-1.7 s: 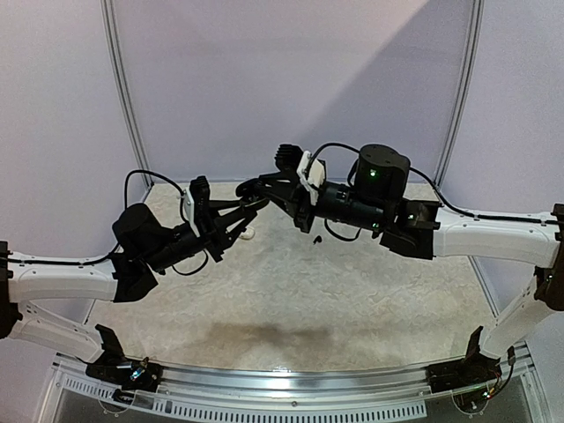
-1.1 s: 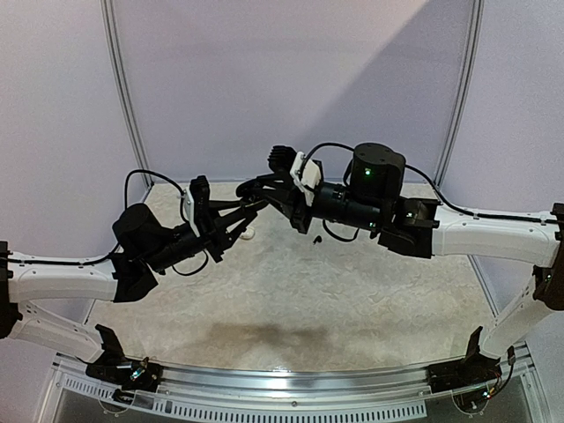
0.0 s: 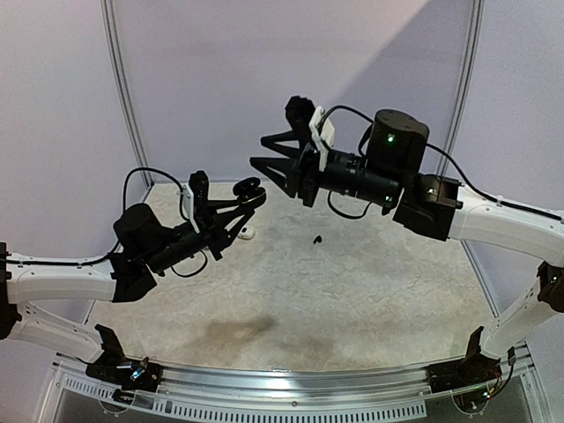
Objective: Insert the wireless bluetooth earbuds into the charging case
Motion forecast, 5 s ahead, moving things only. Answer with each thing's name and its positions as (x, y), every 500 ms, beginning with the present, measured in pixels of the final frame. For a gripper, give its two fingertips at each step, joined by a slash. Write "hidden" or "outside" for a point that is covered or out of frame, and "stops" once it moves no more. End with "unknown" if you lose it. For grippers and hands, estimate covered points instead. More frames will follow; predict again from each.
black earbud: (317, 240) (317, 240) (317, 240) (317, 240) (317, 241) hidden hidden (322, 274) (322, 274) (322, 274) (327, 275)
robot's right gripper: (252, 162)/(262, 143) (316, 136)/(337, 139) (306, 216)/(327, 216) (312, 237)/(325, 236) (317, 245)/(323, 244) (318, 267)/(323, 265) (319, 289)/(336, 283) (312, 263)/(329, 261) (320, 272)/(328, 271) (319, 272)/(328, 271) (325, 274)/(337, 272)

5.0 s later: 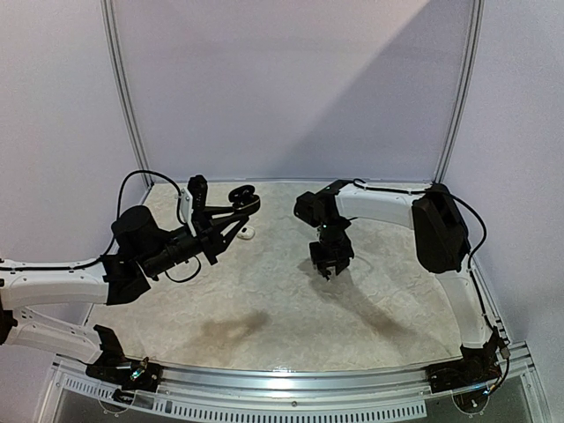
black charging case: (245, 201) (245, 201) (245, 201) (245, 201) (244, 198) (240, 192) (237, 189) stops
robot's left gripper: (241, 210)/(246, 215) (241, 210)/(246, 215) (241, 210)/(246, 216) (241, 210)/(246, 216) (240, 208)/(245, 214) (236, 198)/(242, 205) stops
robot's right gripper: (326, 274)/(338, 273) (327, 275)/(337, 274) (327, 275)/(335, 274) (328, 274)/(334, 274) (313, 236)/(318, 235) (246, 162)/(252, 160) (229, 178)/(234, 174) (228, 183)/(233, 179) (229, 186)/(234, 182) stops

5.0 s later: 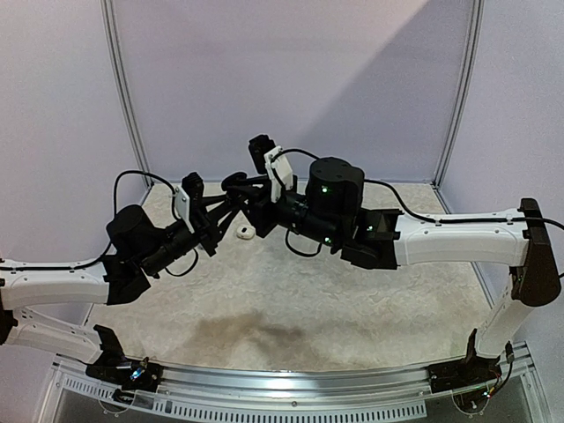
black charging case: (236, 188) (235, 186) (235, 186) (235, 187) (236, 189) (238, 192) (241, 196) (241, 198) (247, 218) (248, 233) (254, 249)
robot's left gripper: (234, 197)/(240, 203) (233, 196)/(239, 202) (233, 196)/(239, 202) (234, 197)/(240, 203) (234, 198)/(240, 204) (235, 202)/(241, 208) (238, 208)/(243, 213) (236, 207)/(242, 213) (241, 225)/(246, 235) (236, 232)/(240, 242) (244, 251)/(247, 259)
robot's right gripper: (229, 190)/(237, 184) (230, 188)/(237, 183) (229, 189)/(237, 183) (228, 190)/(236, 183) (225, 192)/(235, 184) (224, 197)/(236, 187) (223, 196)/(240, 183) (217, 205)/(231, 187) (237, 154)/(260, 142) (244, 225)/(264, 213) (337, 223)/(368, 221)

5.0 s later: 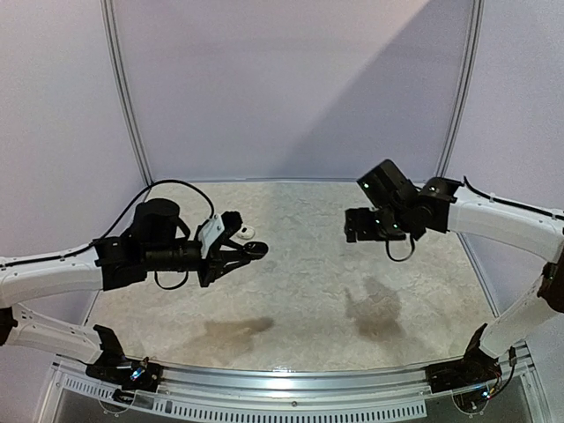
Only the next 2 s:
black charging case: (256, 250) (258, 251) (240, 280) (237, 283) (236, 284)
robot's left gripper: (246, 252)/(249, 260) (251, 252)/(255, 253) (232, 282)/(238, 282) (207, 257)/(230, 262) (138, 252)/(169, 253)
robot's right gripper: (344, 228)/(378, 228) (388, 247)/(420, 257) (386, 247)/(418, 258) (388, 234)/(420, 244) (435, 222)/(467, 228)

